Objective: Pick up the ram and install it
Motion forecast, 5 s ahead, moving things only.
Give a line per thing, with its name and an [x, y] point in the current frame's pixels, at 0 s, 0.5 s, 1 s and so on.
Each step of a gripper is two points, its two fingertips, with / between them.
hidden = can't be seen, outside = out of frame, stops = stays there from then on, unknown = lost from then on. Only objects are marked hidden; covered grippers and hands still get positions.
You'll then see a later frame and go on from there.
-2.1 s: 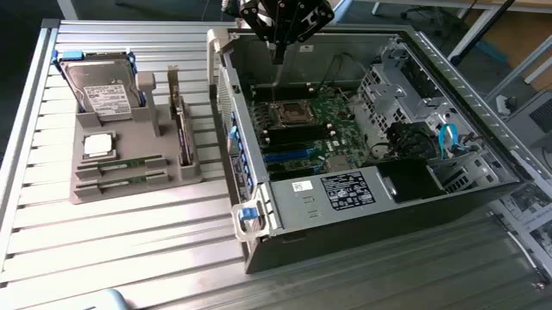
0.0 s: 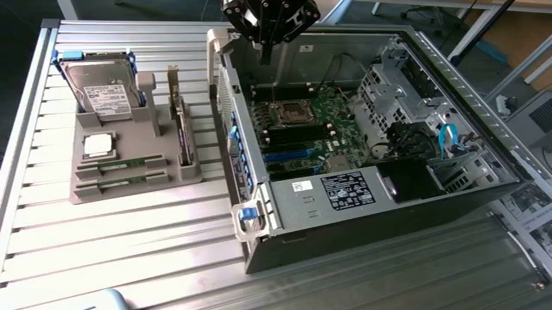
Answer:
gripper: [263, 61]/[263, 61] [261, 61]/[261, 61] [258, 61]/[258, 61] [256, 62]/[256, 62] [254, 62]/[253, 62] [251, 62]/[251, 62] [249, 63]/[249, 63] [247, 63]/[246, 63] [244, 64]/[244, 64] [242, 64]/[242, 64] [238, 65]/[238, 65]

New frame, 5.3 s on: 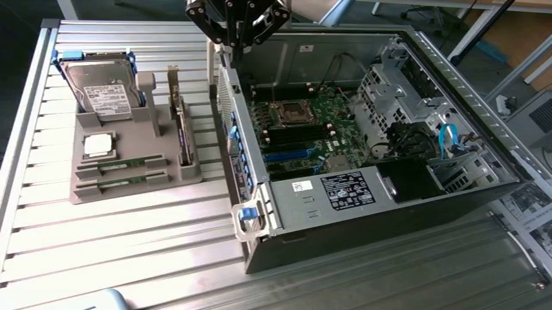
gripper: [236, 65]/[236, 65] [233, 65]/[233, 65] [230, 65]/[230, 65] [227, 66]/[227, 66] [225, 66]/[225, 66] [222, 66]/[222, 66] [219, 66]/[219, 66] [216, 67]/[216, 67] [213, 67]/[213, 67] [210, 67]/[210, 67] [207, 68]/[207, 68]

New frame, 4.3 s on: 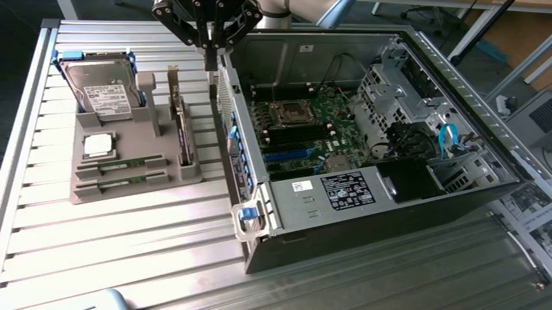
gripper: [211, 67]/[211, 67] [208, 67]/[208, 67] [205, 68]/[205, 68] [202, 68]/[202, 68] [199, 68]/[199, 68] [196, 69]/[195, 69] [192, 69]/[192, 69] [189, 69]/[189, 69] [186, 69]/[186, 69] [183, 69]/[183, 69] [180, 70]/[180, 70]

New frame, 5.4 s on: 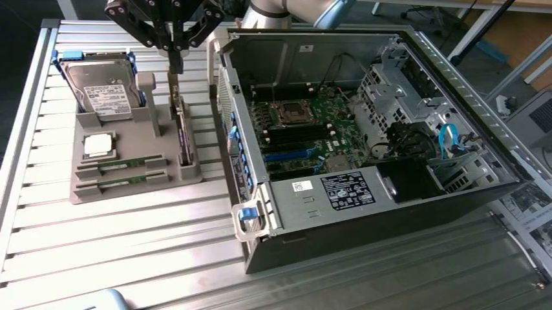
gripper: [177, 70]/[177, 70] [174, 70]/[174, 70] [171, 70]/[171, 70] [166, 70]/[166, 70] [161, 70]/[161, 70] [157, 71]/[156, 71] [152, 71]/[152, 71] [148, 71]/[148, 71] [144, 71]/[144, 71] [140, 71]/[140, 71] [136, 71]/[136, 71]

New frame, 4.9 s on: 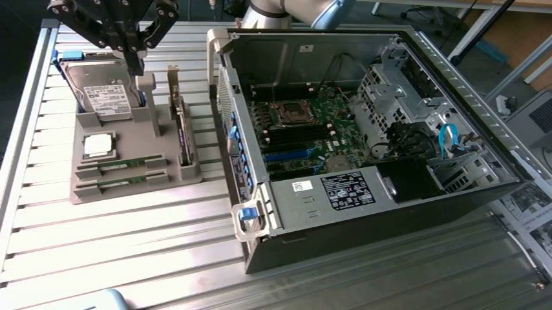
gripper: [137, 71]/[137, 71] [132, 72]/[132, 72] [128, 72]/[128, 72] [123, 72]/[123, 72] [117, 72]/[117, 72] [114, 72]/[114, 72] [113, 74]/[113, 74] stops

